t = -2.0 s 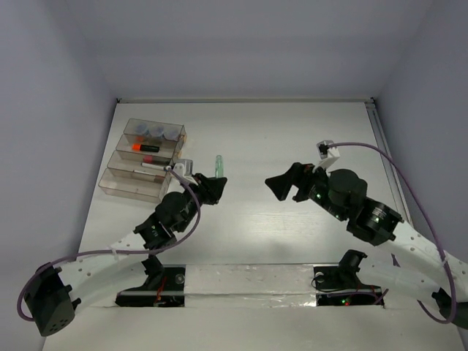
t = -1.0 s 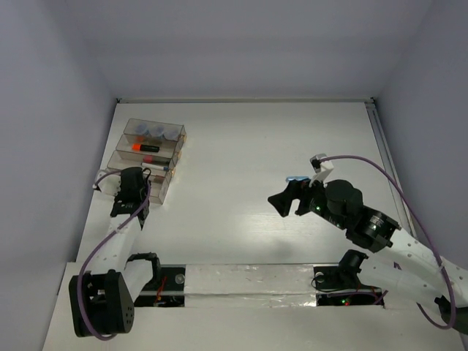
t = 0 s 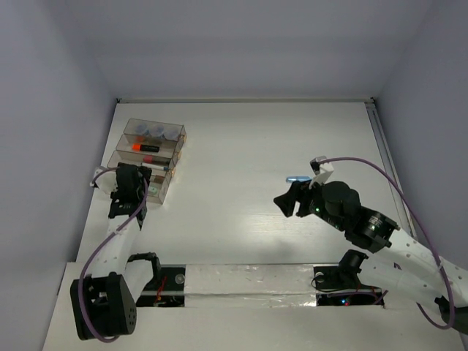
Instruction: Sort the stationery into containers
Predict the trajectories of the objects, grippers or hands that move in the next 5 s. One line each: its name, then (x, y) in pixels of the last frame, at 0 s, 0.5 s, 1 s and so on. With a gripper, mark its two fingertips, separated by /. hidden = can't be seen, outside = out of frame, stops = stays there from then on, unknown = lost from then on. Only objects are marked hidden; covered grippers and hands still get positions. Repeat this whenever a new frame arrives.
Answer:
blue translucent highlighter: (301, 180) (301, 180) (301, 180) (301, 180) (303, 180) (302, 180) (300, 180) (294, 179) (277, 174) (272, 176) (271, 171)
left gripper: (151, 170)/(119, 164) (188, 159)/(160, 159) (225, 174)/(209, 172) (227, 176)/(212, 173) (227, 176)/(212, 173) (228, 176)/(213, 173) (230, 177)/(214, 174) (231, 177)/(216, 174) (234, 175)/(218, 172) (257, 185)/(243, 179) (259, 188)/(244, 180)
right gripper: (273, 200)/(287, 216) (287, 187)/(294, 197) (282, 177)/(291, 175) (287, 183)/(294, 175) (289, 184)/(295, 176) (290, 179)/(295, 174) (289, 174)/(294, 171) (284, 168)/(289, 167) (270, 155)/(274, 158) (267, 154)/(271, 157) (268, 149)/(272, 152)

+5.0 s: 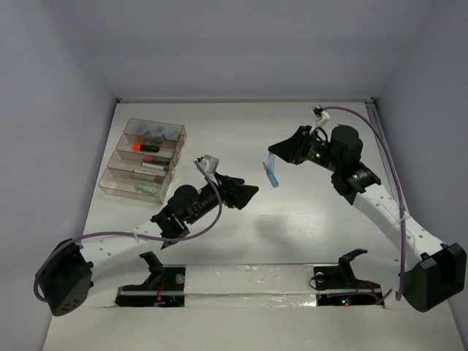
blue translucent highlighter: (271, 171) (269, 170) (269, 170) (269, 169) (270, 167) (271, 167) (271, 166) (268, 167) (268, 170) (266, 175) (258, 170)
left gripper: (259, 188)/(244, 180) (266, 186)/(250, 174) (268, 184)/(255, 175) (270, 182)/(260, 176) (272, 184)/(264, 179) (274, 183)/(266, 179) (274, 180)/(266, 177) (274, 177)/(265, 175) (273, 179)/(265, 176) (272, 184)/(263, 180) (262, 181)/(255, 177)
right gripper: (268, 148)/(272, 152) (268, 148)/(272, 152) (268, 147)/(273, 151) (269, 146)/(273, 150) (269, 145)/(274, 149) (271, 144)/(274, 148) (270, 145)/(274, 149) (268, 149)/(271, 153) (266, 155)/(269, 158) (265, 160)/(268, 164) (259, 168)/(265, 180)

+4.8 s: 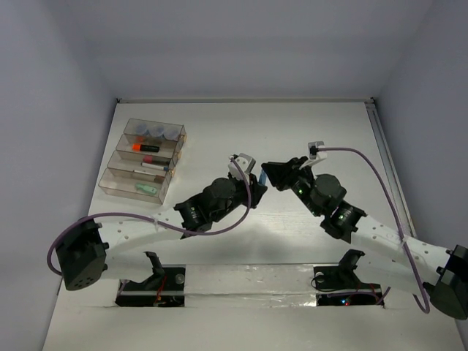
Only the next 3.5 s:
blue translucent highlighter: (263, 178) (252, 161) (182, 157) (135, 155) hidden hidden (144, 194) (144, 194)
left gripper: (268, 188)/(260, 183) (256, 173)/(250, 171) (191, 163)/(186, 164) (150, 163)/(144, 164) (153, 178)/(146, 179) (151, 180)/(133, 180) (146, 157)/(111, 160) (153, 140)/(126, 145)
right gripper: (262, 165)/(265, 170) (255, 171)/(265, 192) (267, 183)/(276, 204) (274, 192)/(284, 213) (273, 195)/(284, 216) (273, 197)/(284, 218) (276, 195)/(287, 217) (316, 178)/(334, 186)

